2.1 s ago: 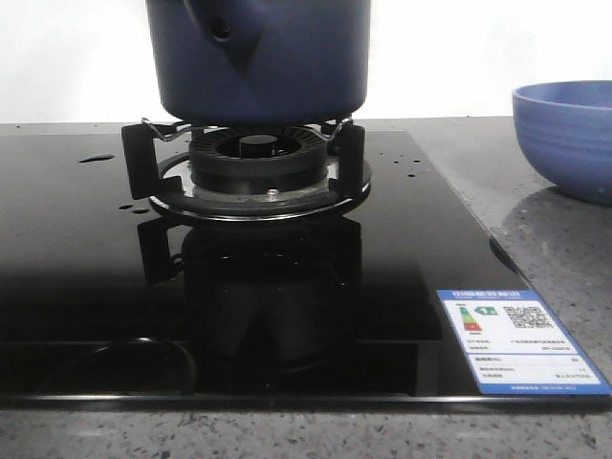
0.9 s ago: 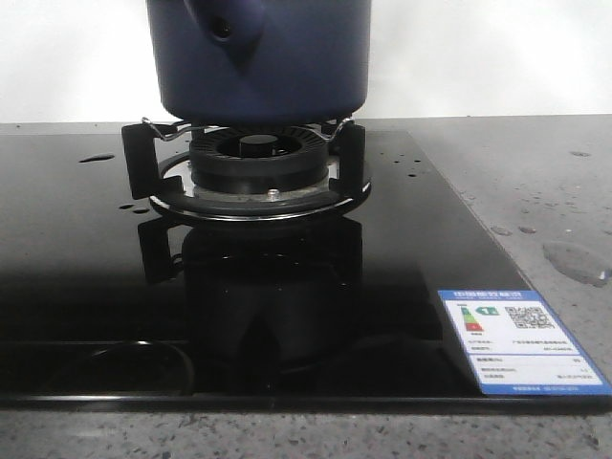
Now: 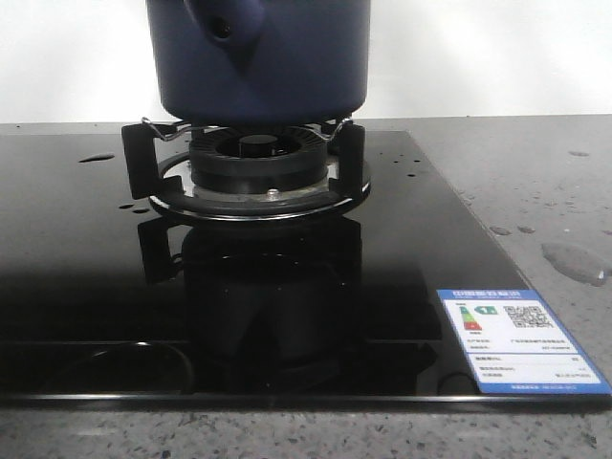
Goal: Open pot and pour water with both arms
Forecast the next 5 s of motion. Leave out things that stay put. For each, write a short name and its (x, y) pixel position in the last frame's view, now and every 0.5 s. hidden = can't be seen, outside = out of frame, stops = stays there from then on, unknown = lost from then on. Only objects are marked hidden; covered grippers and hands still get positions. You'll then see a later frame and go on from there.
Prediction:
light blue bowl: hidden hidden hidden hidden hidden hidden hidden (534, 51) (557, 119) (558, 134) (557, 140)

